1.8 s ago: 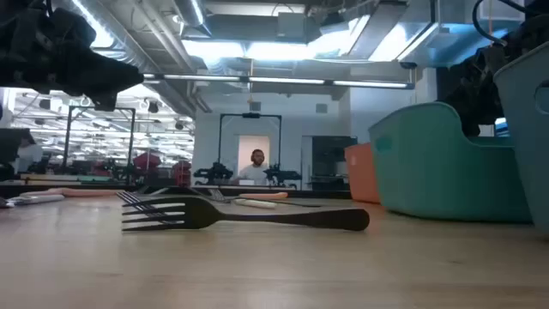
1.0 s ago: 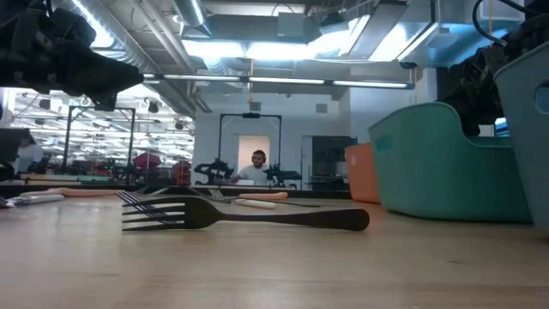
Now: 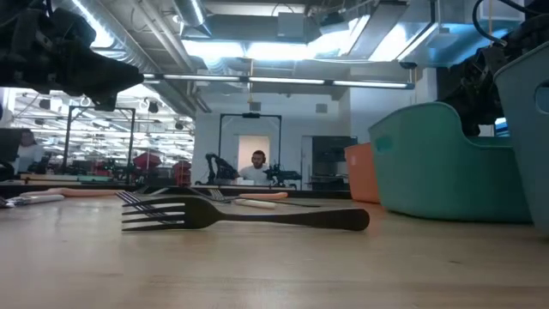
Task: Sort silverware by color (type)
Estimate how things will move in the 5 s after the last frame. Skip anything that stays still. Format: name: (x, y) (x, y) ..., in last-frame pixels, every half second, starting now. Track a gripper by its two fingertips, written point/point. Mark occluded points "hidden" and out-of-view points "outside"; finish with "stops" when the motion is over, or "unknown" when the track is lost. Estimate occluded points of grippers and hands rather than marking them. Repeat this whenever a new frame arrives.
dark metal fork: (264, 201) (264, 201) (264, 201) (264, 201) (264, 201) (264, 201) (264, 201) (264, 201) (264, 201) (264, 195) (265, 167)
robot's left gripper: (142, 79)/(137, 74) (142, 79)/(137, 74) (144, 70)/(140, 66) (145, 36)/(142, 32) (143, 27)/(141, 25) stops
robot's right gripper: (417, 116)/(417, 116) (417, 116)/(417, 116) (415, 110)/(415, 110) (412, 67)/(412, 67) (362, 55)/(362, 55) (291, 66)/(291, 66) (266, 119)/(269, 120) (255, 150)/(258, 152) (259, 196)/(262, 194) (261, 208)/(262, 207) (259, 193)/(260, 193)

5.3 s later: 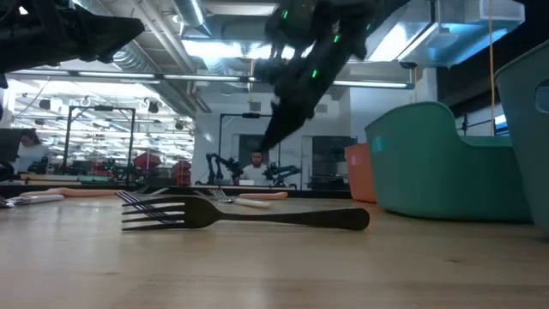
dark metal fork: (265, 150) (311, 93) (357, 89) (386, 114) (399, 136) hidden hidden hidden hidden hidden hidden
robot's right gripper: (262, 146)/(262, 146) (309, 92)/(309, 92) (362, 89)/(362, 89) (391, 118)/(391, 118) (410, 146)/(410, 146) (414, 165)/(414, 165) (411, 163)/(415, 160) (369, 111)/(372, 111) (332, 81)/(334, 84) (308, 99)/(307, 101) (280, 94)/(279, 98)

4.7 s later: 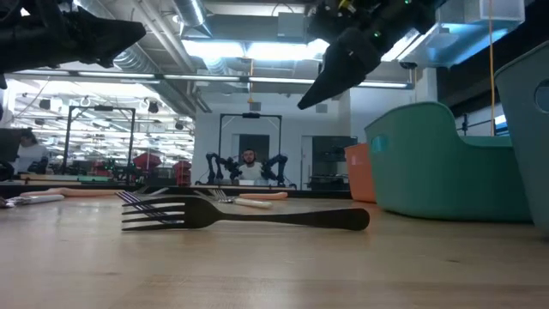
dark metal fork: (233, 215) (233, 215) (233, 215) (233, 215) (233, 215) (233, 215) (234, 201) (264, 127) (295, 91) (326, 81) (355, 99)
robot's right gripper: (300, 104)/(299, 106) (271, 89)/(267, 94) (245, 108)/(245, 116) (240, 176)/(243, 177) (246, 227)/(248, 222) (248, 226)/(248, 225) (241, 210)/(241, 210) (265, 121)/(265, 121) (294, 89)/(294, 90) (330, 78)/(330, 78) (360, 103)/(360, 103)

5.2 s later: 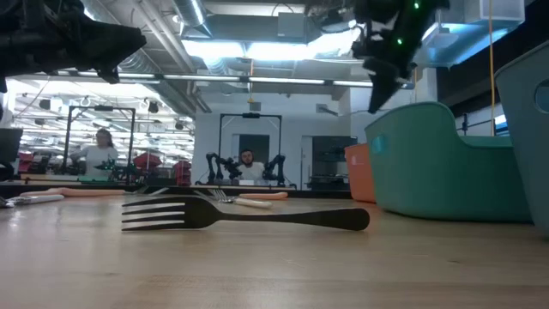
robot's right gripper: (372, 113)/(372, 112) (398, 148)/(398, 148) (399, 151)/(399, 151) (387, 136)/(391, 135) (335, 78)/(337, 80) (298, 41)/(299, 47) (257, 25)/(254, 38) (234, 61)/(234, 87) (235, 170)/(233, 175) (238, 202)/(237, 202) (239, 231)/(238, 230)

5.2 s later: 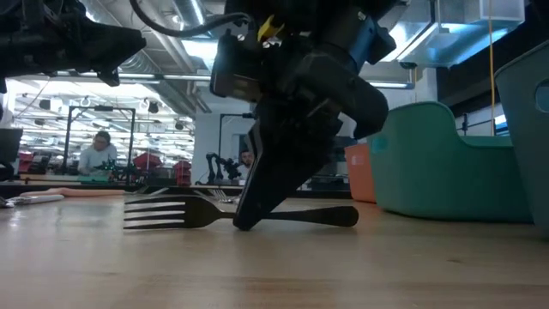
dark metal fork: (241, 215) (278, 163) (316, 112) (346, 70) hidden hidden hidden hidden hidden hidden hidden
robot's left gripper: (145, 42)/(141, 37) (145, 42)/(141, 37) (145, 45)/(141, 39) (145, 49)/(141, 43) (144, 54)/(139, 48) (143, 53)/(138, 47) (145, 40)/(139, 34) (181, 53)/(178, 46) (110, 70)/(109, 61) outside outside
robot's right gripper: (239, 230)/(239, 230) (255, 139)/(255, 139) (308, 72)/(308, 72) (346, 78)/(346, 78) (374, 125)/(374, 125) (394, 154)/(395, 154) (362, 99)/(367, 101) (308, 16)/(309, 20) outside outside outside

